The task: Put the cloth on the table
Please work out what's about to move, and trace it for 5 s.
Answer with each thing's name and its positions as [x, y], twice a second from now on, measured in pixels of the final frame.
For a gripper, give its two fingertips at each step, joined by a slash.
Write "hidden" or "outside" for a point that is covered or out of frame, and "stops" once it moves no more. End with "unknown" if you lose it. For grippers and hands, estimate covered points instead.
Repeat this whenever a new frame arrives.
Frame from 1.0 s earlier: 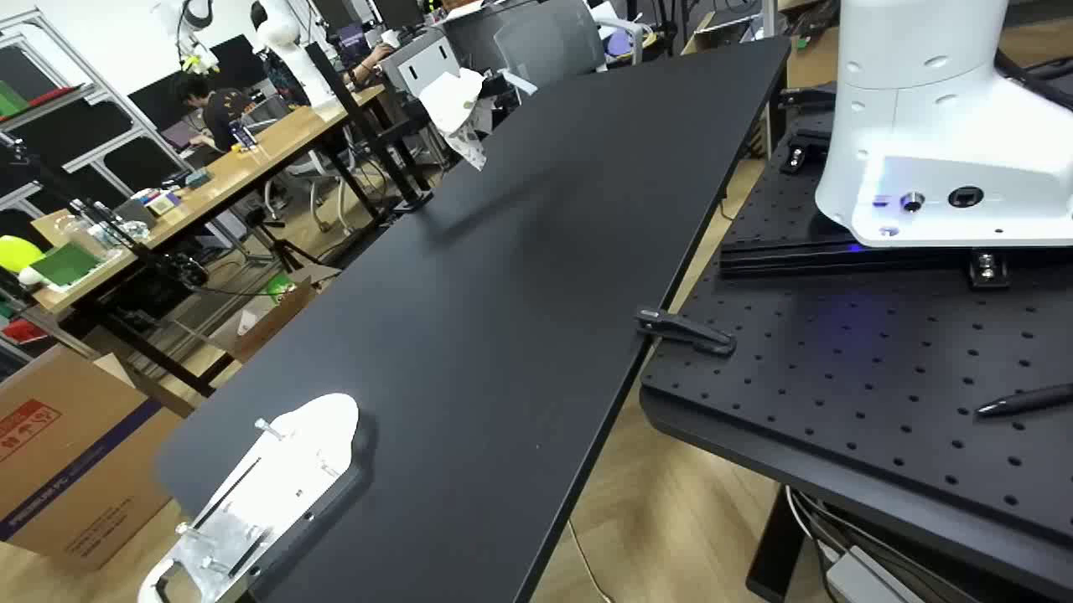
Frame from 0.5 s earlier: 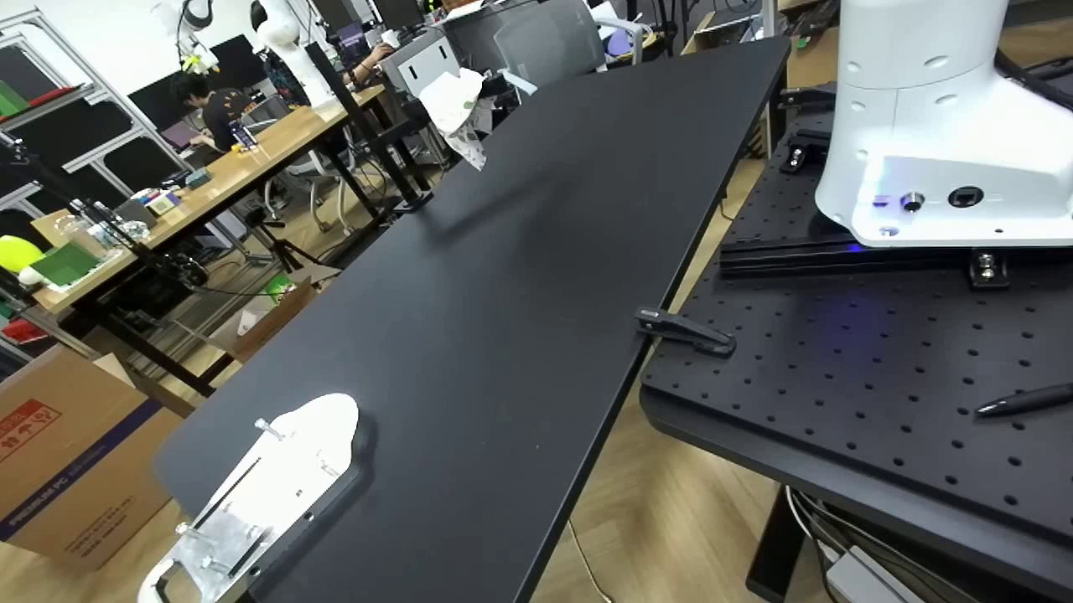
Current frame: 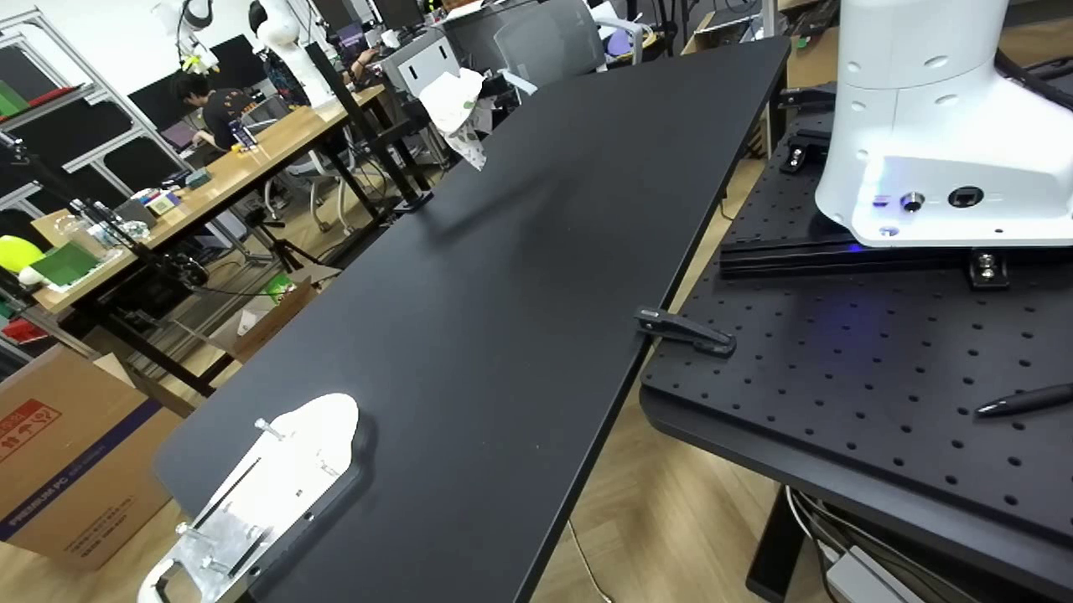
white patterned cloth: [456, 112] [456, 112] [456, 112] [456, 112] [456, 112] [456, 112] [455, 112] [456, 105] [480, 64] [515, 44] [544, 77]
black robot gripper: outside outside [436, 38]/[471, 25] [434, 62]/[470, 46] [434, 80]/[469, 63] [442, 90]/[466, 70] [448, 88]/[460, 77] [449, 74]/[455, 68] outside outside [521, 33]/[533, 27]

